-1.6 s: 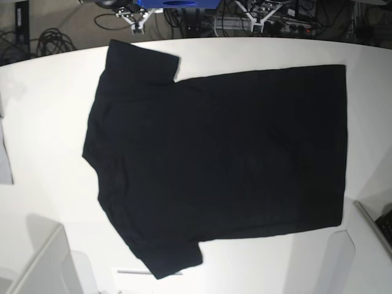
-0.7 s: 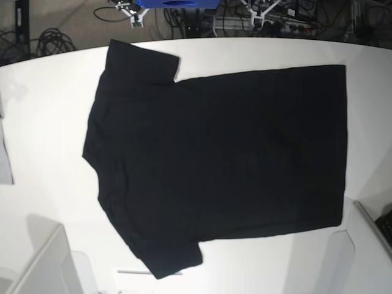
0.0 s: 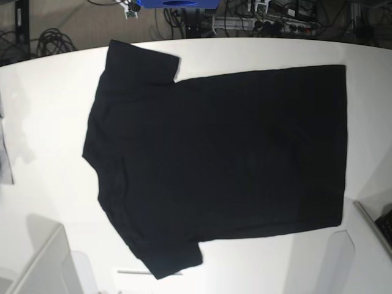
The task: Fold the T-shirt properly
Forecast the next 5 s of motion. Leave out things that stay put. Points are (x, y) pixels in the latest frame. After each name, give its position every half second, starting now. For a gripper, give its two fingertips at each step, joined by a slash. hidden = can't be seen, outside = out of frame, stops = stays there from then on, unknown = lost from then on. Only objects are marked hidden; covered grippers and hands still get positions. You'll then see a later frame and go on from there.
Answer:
robot's left gripper: outside outside outside outside (351, 24)/(351, 24) (373, 44)/(353, 47) (379, 54)/(364, 60) outside/(378, 62) (376, 59)/(360, 65) (368, 65)/(351, 71) (360, 64)/(344, 71)
robot's right gripper: outside outside outside (87, 18)/(87, 18) (79, 59)/(79, 59) (102, 83)/(87, 75) (106, 87)/(94, 77) (108, 83)/(96, 74) (124, 82)/(112, 74) (119, 79)/(118, 78) (118, 79)/(118, 79)

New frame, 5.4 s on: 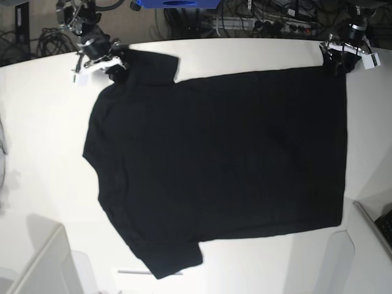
black T-shirt: (212, 157) (212, 157) (212, 157) (213, 151) (216, 137) (216, 139) (216, 143) (217, 151) (218, 163) (219, 167) (219, 169)
robot's left gripper: (344, 72)/(328, 77) (343, 76)/(328, 82) (332, 78)/(331, 78) (335, 70)/(334, 70) (337, 59)/(337, 59) (340, 72)/(340, 72) (346, 79)/(346, 79) (352, 91)/(352, 91) (357, 102)/(357, 102) (359, 113)/(359, 113) (355, 119)/(355, 119)
robot's right gripper: (118, 80)/(118, 79) (118, 79)/(118, 79) (118, 79)/(118, 79) (115, 67)/(115, 67) (115, 62)/(114, 62) (111, 87)/(110, 87) (116, 103)/(116, 103) (119, 124)/(119, 123) (117, 143)/(117, 143) (116, 151)/(116, 150) (117, 159)/(116, 158)

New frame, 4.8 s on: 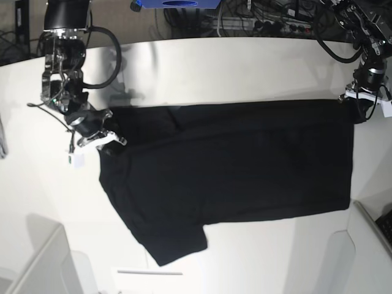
robot's left gripper: (355, 121)/(354, 121) (355, 121)/(355, 122) (358, 126)/(358, 127) (357, 128)/(357, 128) (366, 129)/(356, 138) (385, 104)/(369, 116) (370, 88)/(358, 100) (363, 102)/(352, 115) (360, 110)/(347, 123) (354, 115)/(342, 127) (346, 117)/(345, 118)
robot's right gripper: (116, 157)/(115, 157) (117, 161)/(116, 161) (127, 165)/(126, 165) (128, 162)/(127, 161) (132, 167)/(121, 159) (115, 157)/(104, 148) (110, 120)/(98, 110) (109, 110)/(99, 98) (104, 124)/(94, 113) (103, 132)/(94, 121) (99, 127)/(99, 126)

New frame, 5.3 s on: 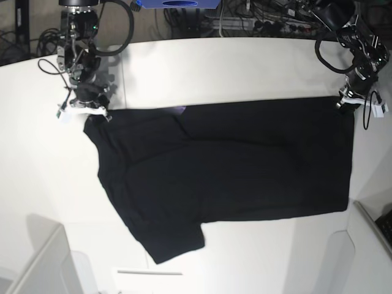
black T-shirt: (217, 167) (216, 157) (209, 145) (204, 133) (205, 123) (205, 118) stops
robot's left gripper: (345, 115)/(344, 116) (345, 100)/(344, 101) (332, 96)/(331, 96) (332, 80)/(331, 81) (333, 71)/(332, 72) (333, 66)/(332, 66) (339, 65)/(330, 67) (380, 60)/(358, 69) (362, 109)/(362, 109) (351, 134)/(351, 134) (350, 144)/(350, 144)
robot's right gripper: (94, 124)/(94, 123) (93, 111)/(92, 111) (80, 97)/(79, 96) (78, 85)/(77, 85) (78, 72)/(78, 72) (79, 68)/(78, 67) (82, 71)/(74, 61) (58, 78)/(50, 68) (64, 132)/(54, 122) (82, 172)/(72, 163) (106, 198)/(94, 190)

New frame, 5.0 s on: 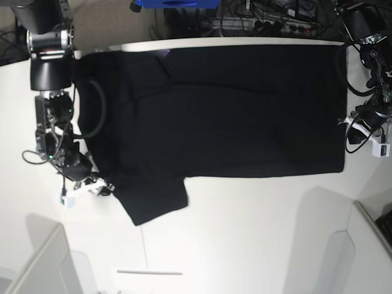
robot's left gripper: (350, 144)/(350, 144) (357, 143)/(351, 143) (357, 142)/(351, 142) (356, 141)/(351, 141) (365, 148)/(341, 149) (361, 160)/(338, 165) (353, 171)/(333, 179) (348, 173)/(328, 180) (329, 177)/(328, 177) (332, 172)/(331, 172) (333, 171)/(332, 171)
robot's right gripper: (106, 198)/(94, 190) (108, 213)/(91, 205) (127, 208)/(109, 202) (121, 204)/(111, 201) (117, 201)/(116, 201) (117, 201)/(116, 201) (117, 202)/(116, 201) (117, 202)/(117, 201) (117, 201)/(116, 201) (123, 201)/(122, 201) (119, 205)/(119, 204)

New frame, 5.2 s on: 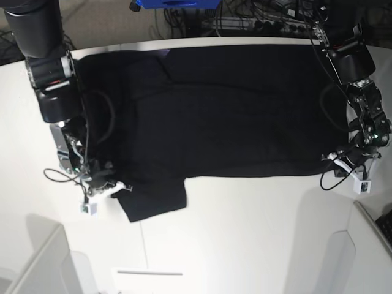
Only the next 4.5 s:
black T-shirt: (205, 117) (205, 115) (205, 113) (204, 107) (204, 100) (202, 94) (201, 90) (201, 87) (201, 85) (201, 83)
robot's left gripper: (336, 177)/(335, 177) (332, 173)/(331, 173) (337, 165)/(336, 165) (336, 157)/(335, 157) (333, 146)/(332, 146) (343, 130)/(342, 130) (341, 124)/(340, 123) (346, 117)/(345, 117) (344, 111)/(343, 111) (342, 97)/(341, 96)
robot's right gripper: (116, 200)/(115, 200) (106, 193)/(106, 193) (98, 189)/(97, 189) (88, 177)/(88, 177) (79, 164)/(78, 164) (76, 154)/(75, 154) (63, 144)/(62, 144) (61, 130)/(61, 130) (57, 115)/(57, 115) (58, 95)/(58, 95)

